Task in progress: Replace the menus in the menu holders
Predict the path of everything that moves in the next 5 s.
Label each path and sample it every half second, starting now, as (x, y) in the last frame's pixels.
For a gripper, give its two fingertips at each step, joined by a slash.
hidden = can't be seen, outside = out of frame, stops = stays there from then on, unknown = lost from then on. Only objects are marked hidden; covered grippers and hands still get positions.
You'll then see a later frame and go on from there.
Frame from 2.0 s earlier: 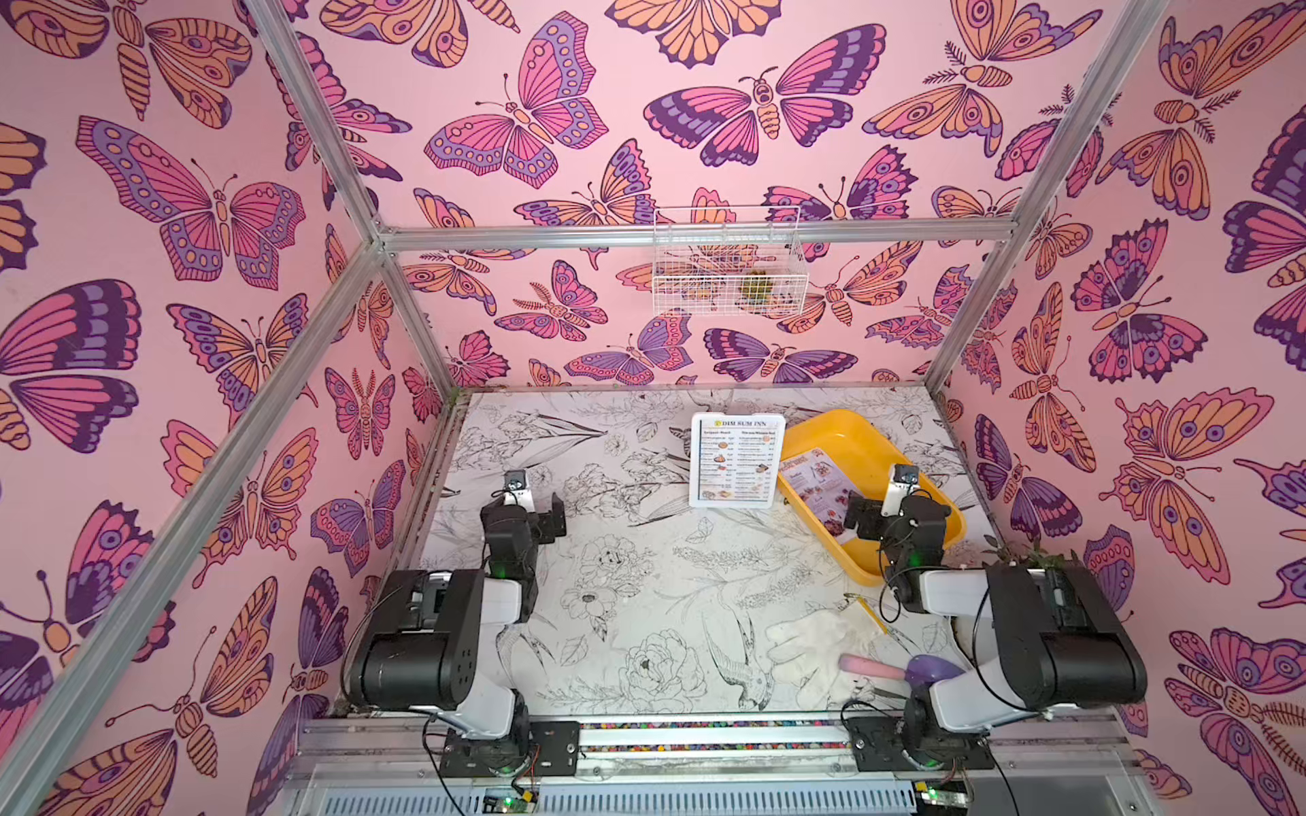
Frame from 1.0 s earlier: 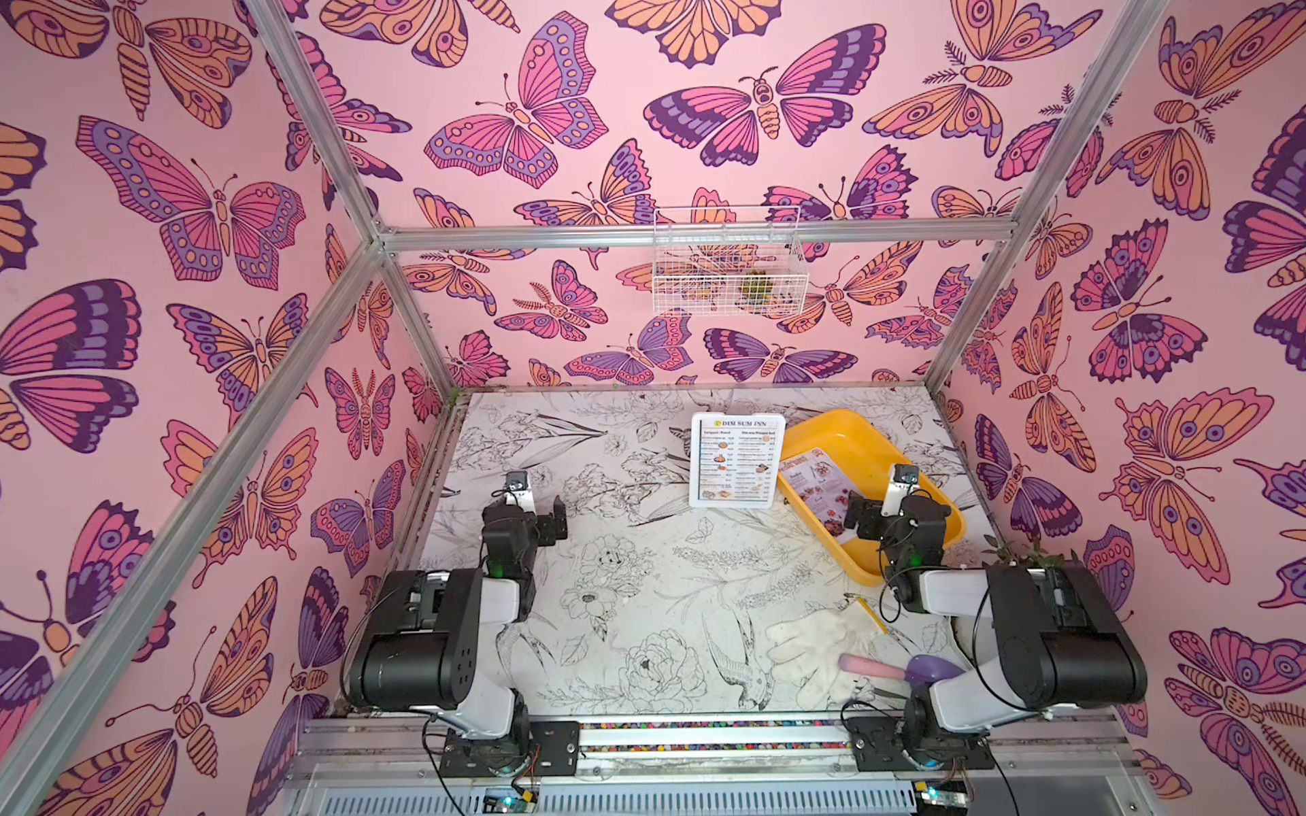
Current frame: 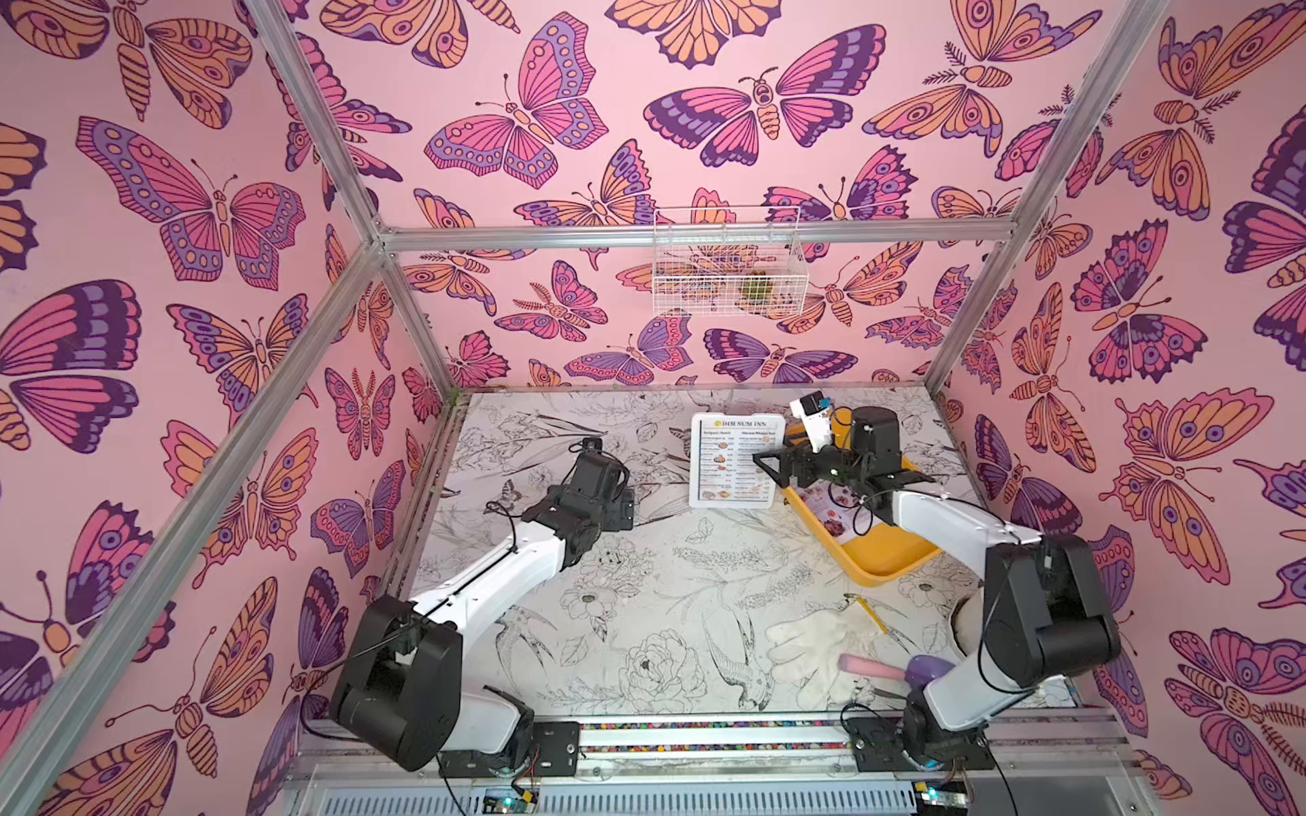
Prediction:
left gripper: (592, 496)/(629, 504) (592, 479)/(631, 486) (602, 473)/(639, 479) (583, 472)/(622, 476) (579, 475)/(618, 479) (579, 474)/(618, 478) (580, 473)/(619, 478) (588, 476)/(627, 482) stops
right gripper: (753, 457)/(786, 441) (739, 461)/(771, 449) (735, 494)/(763, 475) (740, 431)/(765, 419) (729, 433)/(749, 423) (725, 435)/(742, 426) (725, 434)/(738, 426) (726, 433)/(736, 428) (730, 431)/(736, 427) (734, 426)/(742, 421) (734, 423)/(747, 417)

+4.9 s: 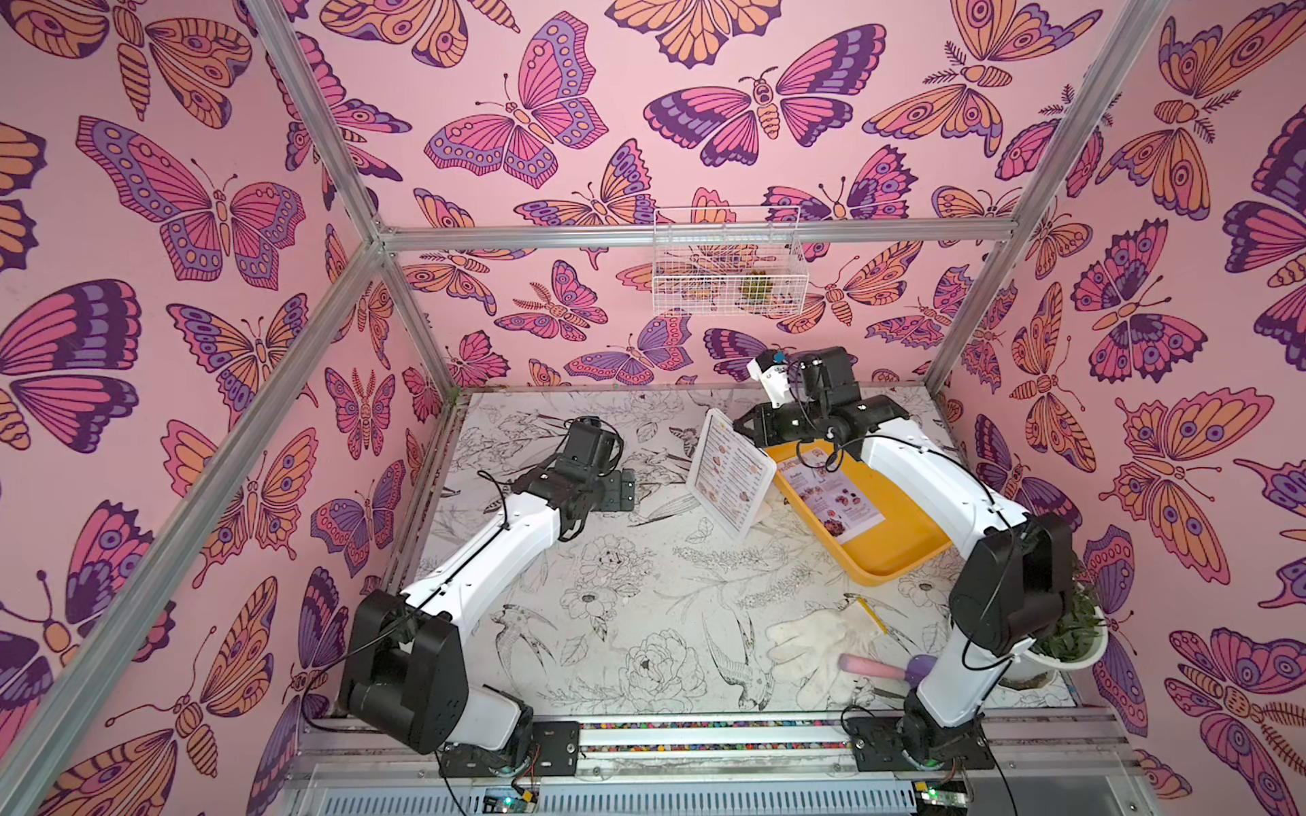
white dim sum menu sheet: (731, 471) (733, 471) (735, 471) (735, 471) (735, 471) (735, 471) (737, 467) (735, 455) (704, 426) (618, 557) (595, 648)
left gripper: (594, 477)/(633, 481) (594, 477)/(633, 481) (594, 476)/(633, 480) (596, 473)/(634, 478) (596, 473)/(635, 477) (596, 473)/(635, 477) (596, 473)/(635, 477) (586, 471)/(625, 473) (539, 458)/(576, 454) (504, 456)/(541, 449) (509, 473)/(544, 468)
right gripper: (733, 424)/(745, 418) (740, 417)/(754, 411) (744, 420)/(757, 414) (743, 430)/(753, 424) (745, 430)/(751, 426) (745, 430)/(749, 426) (745, 423)/(749, 419) (738, 419)/(742, 415) (692, 446)/(696, 440) (615, 523)/(624, 520) (597, 530)/(612, 519)

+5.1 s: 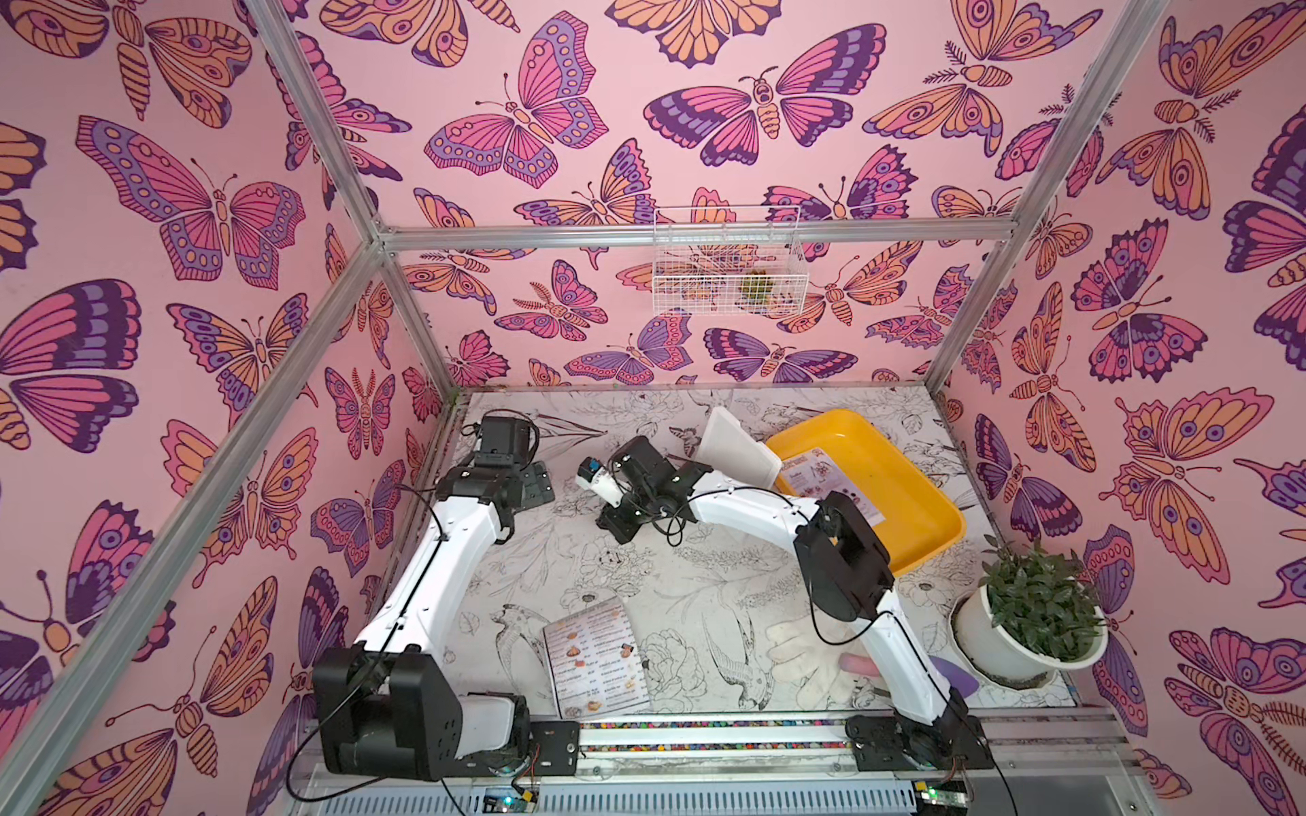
white dim sum menu sheet: (596, 659) (604, 626) stops
left gripper: (512, 477)/(547, 473) (557, 510)/(594, 510) (610, 483)/(645, 488) (609, 473)/(645, 477) (611, 469)/(648, 473) (679, 517)/(709, 527) (818, 554)/(830, 570) (837, 522)/(850, 540) (833, 506)/(848, 525) (836, 492)/(850, 511) (830, 486)/(840, 503)
right gripper: (598, 524)/(614, 512) (653, 524)/(671, 508) (776, 496)/(796, 486) (755, 486)/(773, 476) (729, 476)/(747, 467) (775, 473)/(794, 461) (837, 478)/(851, 458) (827, 467)/(842, 445) (827, 469)/(840, 447) (837, 481)/(847, 458) (841, 486)/(849, 461)

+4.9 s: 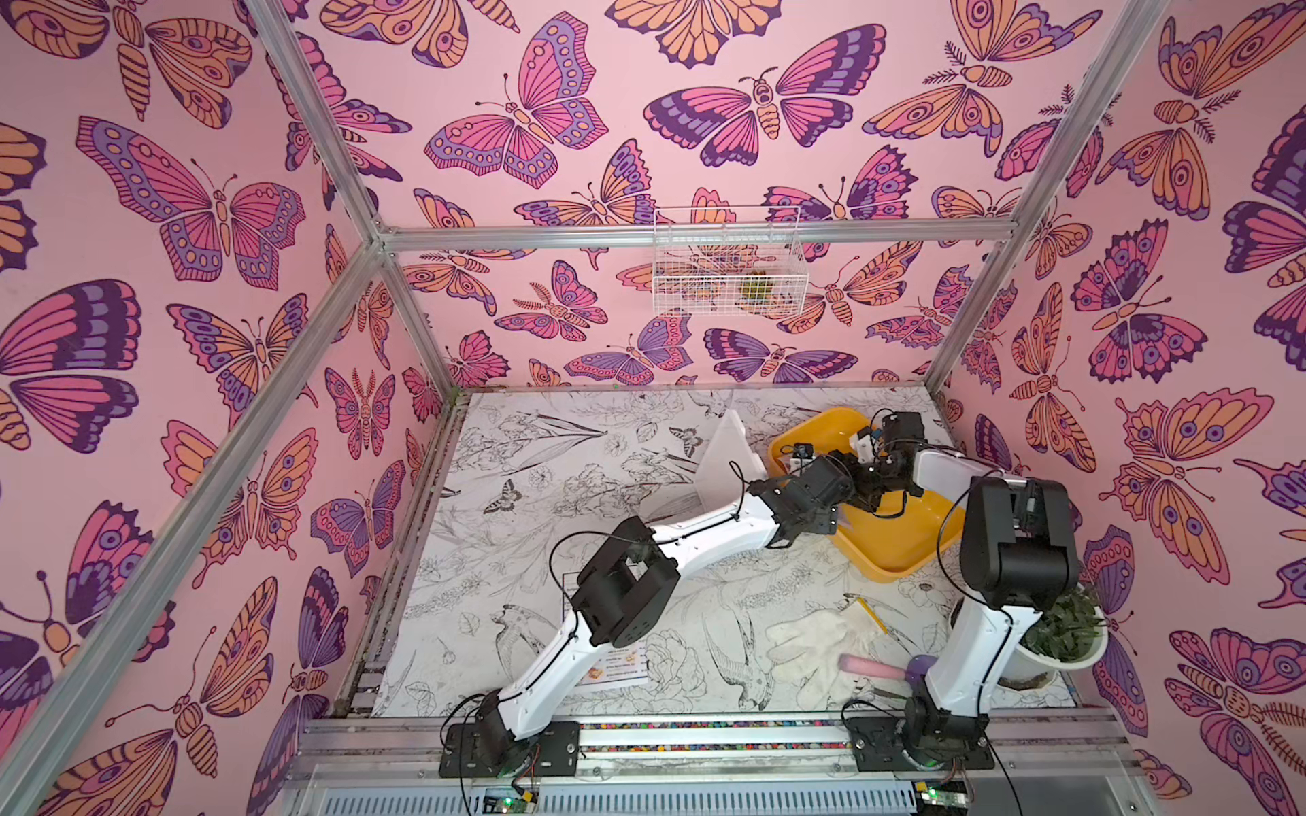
lavender menu sheet with food photos: (820, 483) hidden hidden hidden (841, 483) (824, 451) (819, 440) stops
left gripper: (830, 486)/(841, 504) (830, 486)/(839, 500) (830, 486)/(839, 498) (834, 484)/(840, 493) (853, 467)/(859, 474) (837, 437)/(840, 443) (824, 424)/(826, 430) (829, 426)/(830, 432) (824, 421)/(826, 427) (825, 423)/(827, 430) (801, 434)/(802, 440)
right gripper: (841, 486)/(849, 461) (841, 486)/(849, 461) (841, 486)/(849, 461) (842, 484)/(846, 450) (887, 477)/(866, 442) (891, 471)/(877, 431) (868, 459)/(868, 416) (853, 449)/(859, 406) stops

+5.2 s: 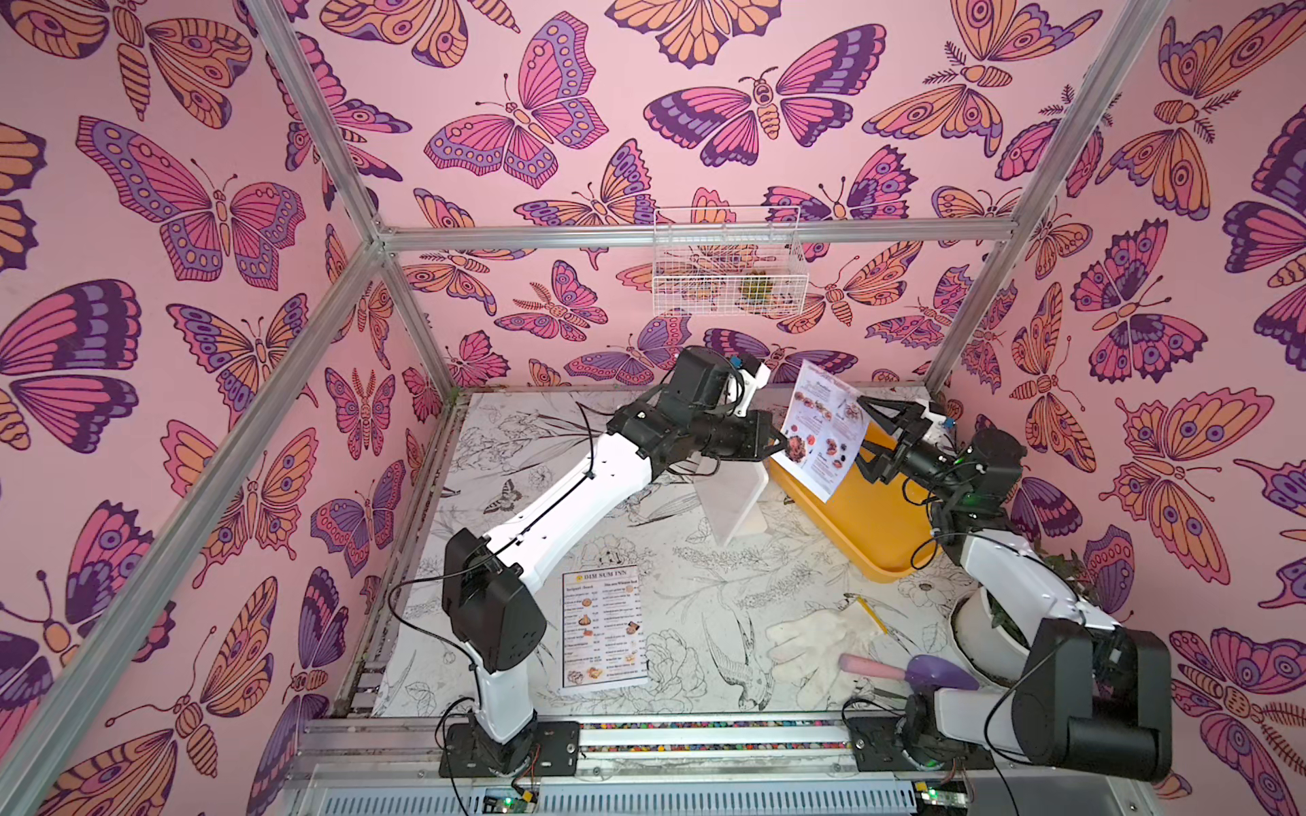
lavender menu sheet with food photos: (820, 430) (812, 448) (812, 447) (820, 426) (810, 447) (812, 408) (792, 405) (787, 399) stops
left gripper: (786, 439)/(786, 445) (771, 440)/(771, 446) (769, 443)/(769, 449) (771, 443)/(771, 449) (782, 441)/(784, 455) (731, 435)/(733, 456) (716, 447)/(718, 469) stops
right gripper: (855, 455)/(857, 398) (859, 443)/(861, 403) (859, 445)/(857, 412) (849, 432)/(845, 424) (851, 426)/(849, 420) (835, 401)/(835, 395) (808, 398)/(808, 392) (808, 387)/(808, 381) stops

